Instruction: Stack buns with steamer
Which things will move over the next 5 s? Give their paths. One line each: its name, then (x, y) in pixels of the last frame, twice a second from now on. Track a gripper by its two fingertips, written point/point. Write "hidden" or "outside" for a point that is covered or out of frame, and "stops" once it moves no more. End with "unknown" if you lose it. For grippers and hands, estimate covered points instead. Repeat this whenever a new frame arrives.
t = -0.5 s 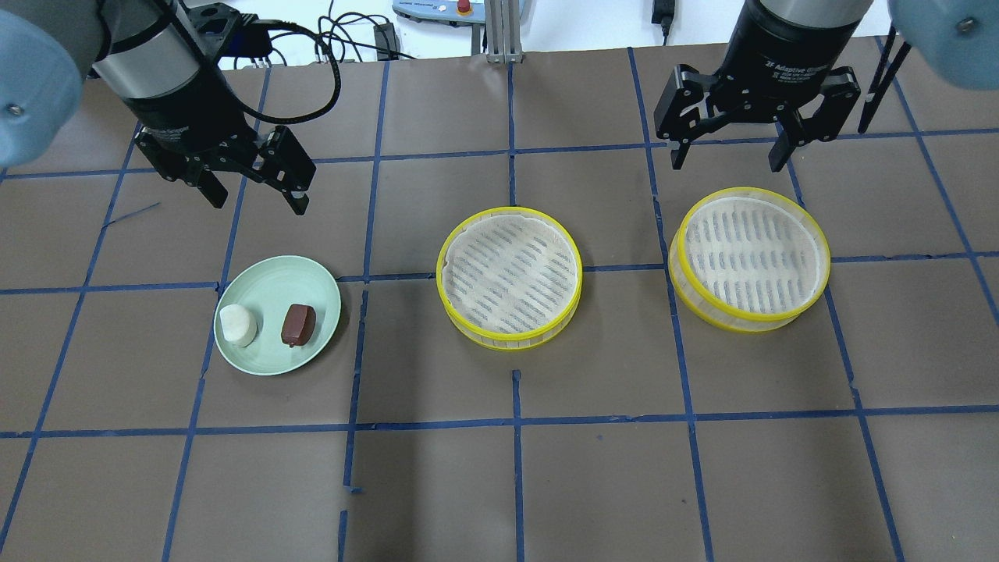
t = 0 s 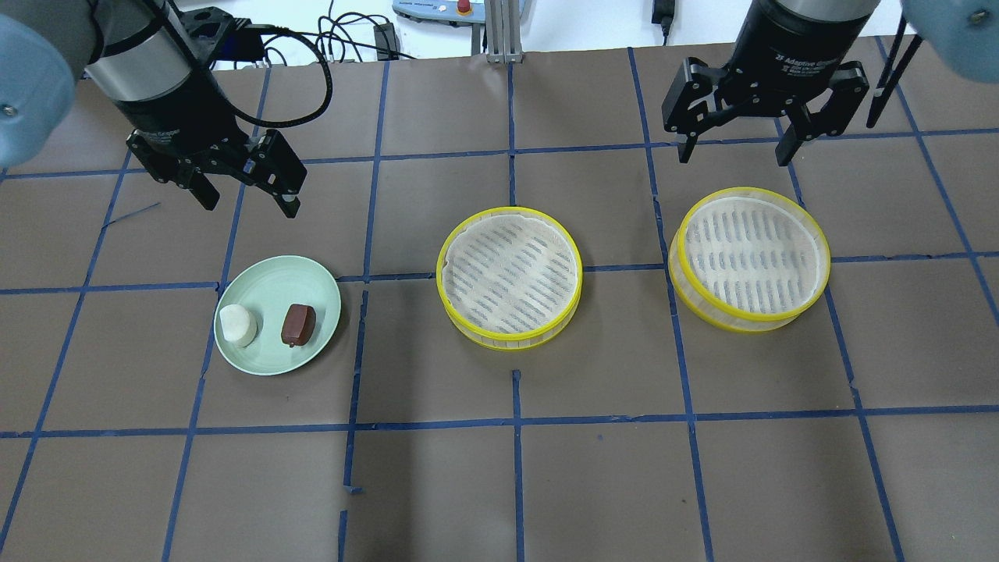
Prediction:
white bun: (237, 325) (237, 325) (237, 325) (237, 325) (242, 321) (261, 292) (403, 268) (461, 257) (516, 246) hidden hidden
yellow-rimmed steamer basket: (749, 259) (749, 259) (749, 259) (749, 259) (750, 258) (756, 253) (769, 224) (716, 216) (660, 209) (565, 226) (518, 250)
robot's left gripper: (219, 207)/(293, 214) (218, 245)/(286, 249) (209, 289)/(266, 293) (217, 304)/(264, 306) (236, 303)/(243, 304) (254, 271)/(256, 271) (391, 246)/(392, 245) (477, 253)/(487, 250) (364, 238)/(415, 239) (236, 291)/(291, 298) (249, 313)/(303, 314)
robot's right gripper: (688, 155)/(778, 159) (795, 145)/(877, 146) (817, 194)/(879, 188) (803, 231)/(853, 225) (812, 243)/(835, 240) (826, 239)/(831, 238) (843, 211)/(848, 210) (829, 202)/(834, 202) (745, 195)/(750, 194) (628, 214)/(634, 214) (595, 245)/(600, 244)

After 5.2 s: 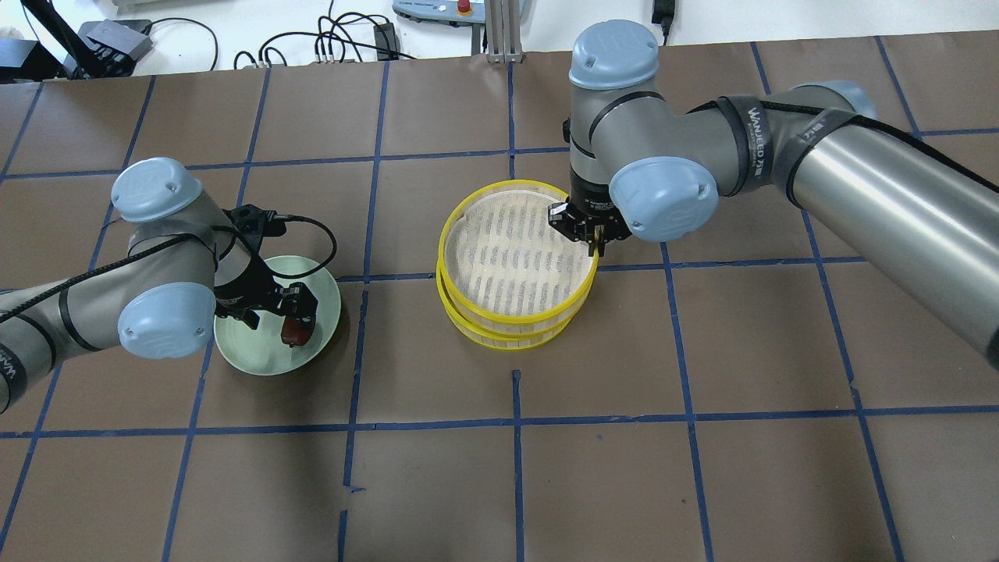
brown bun: (297, 326) (291, 316) (296, 272) (362, 240) (442, 212) (482, 259) (480, 288) stops
robot's left gripper: (257, 323)/(309, 324) (282, 323)/(296, 323) (289, 274)/(295, 273) (358, 237)/(365, 236) (446, 211)/(452, 209) (434, 206)/(488, 188) (419, 198)/(483, 182) (307, 182)/(374, 181) (213, 187)/(288, 192) (198, 195)/(274, 202) (202, 202)/(278, 208)
robot's right gripper: (594, 250)/(599, 250) (584, 253)/(589, 253) (578, 254)/(593, 253) (592, 211)/(651, 212) (664, 168)/(744, 177) (677, 155)/(764, 166) stops

